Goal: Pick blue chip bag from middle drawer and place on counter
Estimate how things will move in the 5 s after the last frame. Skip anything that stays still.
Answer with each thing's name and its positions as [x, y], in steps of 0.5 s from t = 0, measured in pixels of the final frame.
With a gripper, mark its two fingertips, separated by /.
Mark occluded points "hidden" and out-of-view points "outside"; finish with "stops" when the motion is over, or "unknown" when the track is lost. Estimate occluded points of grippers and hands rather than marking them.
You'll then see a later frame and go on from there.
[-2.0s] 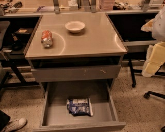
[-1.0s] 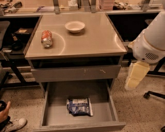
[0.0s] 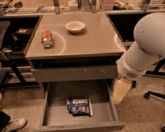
robot gripper: [115, 103]/[116, 63] [102, 113]/[105, 75] [95, 116]/[100, 81] [90, 114]/[95, 82] [85, 113]/[89, 84] [84, 114]/[89, 85] [82, 117]/[88, 89] [79, 116]/[85, 90] [75, 115]/[82, 91] [75, 118]/[81, 94] [74, 118]/[80, 97]

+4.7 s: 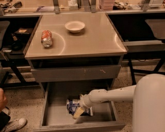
blue chip bag: [80, 107] [79, 107] [79, 109] [78, 108] [80, 108] [82, 107] [88, 105] [93, 102] [94, 99] [96, 90] [103, 73]
robot gripper: [74, 118]/[80, 95] [74, 118]/[79, 97] [73, 115]/[78, 100] [74, 111]/[76, 102] [75, 108]/[78, 101] [78, 107]/[81, 100] [83, 104]/[87, 97] [88, 101]/[92, 94] [88, 98]/[92, 91] [90, 89]/[94, 82] [96, 72]/[100, 65]

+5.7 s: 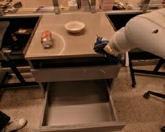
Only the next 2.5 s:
blue chip bag: [111, 51] [111, 51] [102, 45] [90, 38] [86, 35] [86, 35]
robot gripper: [104, 49]/[108, 43] [104, 49]/[108, 43] [95, 43]/[99, 38] [84, 36]/[87, 30] [81, 34]/[84, 28] [80, 33]/[84, 27]

